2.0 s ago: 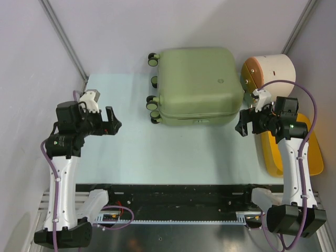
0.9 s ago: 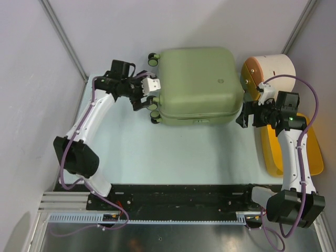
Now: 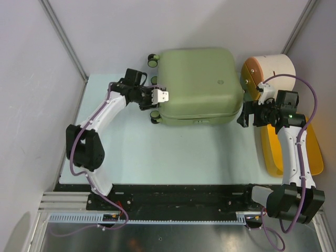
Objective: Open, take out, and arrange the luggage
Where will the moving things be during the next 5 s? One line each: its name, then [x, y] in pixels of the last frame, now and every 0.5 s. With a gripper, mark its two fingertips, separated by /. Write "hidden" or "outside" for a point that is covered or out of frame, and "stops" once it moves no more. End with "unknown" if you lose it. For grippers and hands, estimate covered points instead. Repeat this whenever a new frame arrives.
green wheeled suitcase: [196, 87] [168, 103] [160, 103] stops
robot's left gripper: [154, 99]/[155, 108] [116, 109]/[117, 118] [89, 96]/[103, 107] [99, 122]/[114, 124] [110, 129]/[120, 126] [109, 106]/[116, 101] [107, 107]/[117, 102] [112, 115]/[120, 108] [117, 93]/[125, 87] [116, 70]/[127, 68] [89, 111]/[102, 103]
robot's right gripper: [238, 120]/[255, 118] [237, 122]/[253, 118] [224, 114]/[235, 114] [204, 112]/[210, 115] [203, 115]/[203, 115] [191, 143]/[199, 145] [219, 99]/[228, 99] [205, 98]/[209, 99] [198, 118]/[201, 118] [180, 150]/[183, 146] [188, 141]/[192, 135]

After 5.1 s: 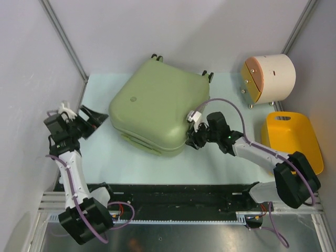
green wheeled suitcase: [160, 106] [148, 100] [148, 100] [148, 100] [148, 100] [148, 100] [146, 100] [145, 100] [144, 100] [141, 99] [142, 94]
robot's left gripper: [97, 125]/[107, 115] [100, 141]/[108, 127] [100, 133]/[107, 125] [105, 132]/[111, 126] [107, 134]/[113, 128] [110, 134]/[116, 129] [112, 132]/[112, 131] [109, 130]/[109, 130] [108, 130]/[109, 129] [103, 125]/[104, 124] [102, 120]/[103, 120]
robot's right gripper: [185, 143]/[189, 137] [149, 137]/[154, 128] [194, 111]/[207, 101] [210, 112]/[222, 104] [208, 115]/[220, 106] [205, 121]/[216, 111] [197, 127]/[205, 116] [188, 124]/[196, 114] [189, 115]/[190, 114] [183, 119]/[183, 119] [188, 109]/[188, 109]

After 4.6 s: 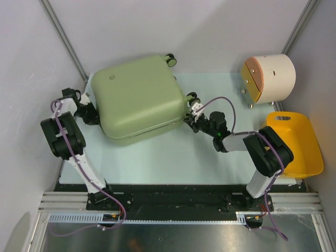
green wheeled suitcase: [141, 99] [142, 93] [144, 87] [145, 87] [145, 90] [146, 95] [148, 99] [155, 95] [157, 92] stops
robot's left gripper: [102, 123]/[103, 123] [103, 116]/[104, 116] [107, 109]/[108, 108] [100, 107]/[110, 104] [89, 103]/[102, 97] [96, 124]/[106, 115] [105, 126]/[111, 117] [111, 99]/[116, 93] [108, 91]/[119, 94] [139, 116]/[143, 136] [156, 119]/[153, 140]
robot's right gripper: [185, 119]/[185, 119] [188, 102]/[188, 102] [183, 84]/[183, 84] [182, 88]/[186, 84] [185, 92]/[190, 94] [183, 109]/[186, 110] [172, 139]/[176, 139] [185, 135]/[189, 132] [189, 124]/[197, 117] [179, 124]/[184, 116] [180, 116]/[180, 116]

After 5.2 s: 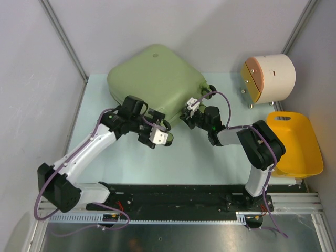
robot's left gripper: [163, 119]/[157, 138] [171, 117]/[164, 132] [167, 122]/[163, 131] [160, 125]/[155, 133] [156, 126]/[152, 134] [156, 126]/[151, 134] [153, 123]/[148, 131] [153, 123]/[148, 131] [150, 119]/[143, 134] [130, 97]/[136, 116] [86, 99]/[103, 96]
robot's right gripper: [180, 116]/[180, 116] [180, 116]/[180, 116] [182, 115]/[182, 115] [196, 110]/[196, 110] [199, 108]/[199, 108] [204, 104]/[204, 104] [202, 94]/[202, 94] [193, 82]/[193, 82] [193, 83]/[199, 76] [207, 64]/[219, 56] [194, 80]/[205, 75]

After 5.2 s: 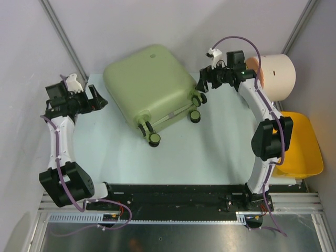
green wheeled suitcase: [152, 91] [153, 93] [154, 95] [157, 100] [166, 103] [172, 102] [169, 101] [151, 98] stops
robot's left gripper: [91, 105]/[106, 102] [93, 108]/[108, 103] [95, 110]/[108, 103] [101, 110]/[112, 102] [121, 82]/[130, 79] [141, 74]/[152, 74] [104, 98]/[118, 97] [107, 105]/[120, 104] [107, 104]/[122, 106] stops
robot's right gripper: [196, 89]/[207, 82] [191, 102]/[200, 94] [192, 103]/[199, 97] [190, 134]/[199, 125] [219, 115]/[232, 106] [224, 124]/[229, 117] [197, 136]/[199, 129] [158, 138]/[160, 128] [173, 127]/[180, 121] [169, 129]/[174, 124] [167, 133]/[167, 133]

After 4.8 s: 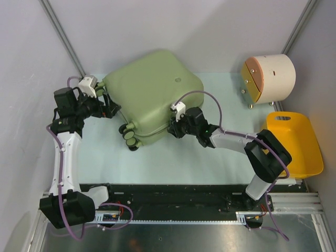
robot's left gripper: [104, 103]/[120, 106] [105, 106]/[121, 108] [106, 105]/[121, 108] [106, 106]/[122, 109] [106, 109]/[122, 111] [106, 110]/[122, 113] [109, 119]/[125, 126] [123, 127]/[135, 139] [123, 122]/[134, 134] [129, 125]/[134, 132] [116, 124]/[120, 132]
robot's right gripper: [168, 131]/[169, 129] [164, 136]/[170, 131] [172, 127]/[176, 122] [170, 128]/[174, 124] [167, 128]/[170, 125] [167, 129]/[167, 129] [167, 130]/[167, 130] [169, 129]/[169, 129] [171, 128]/[171, 128] [186, 121]/[186, 121] [205, 113]/[205, 113]

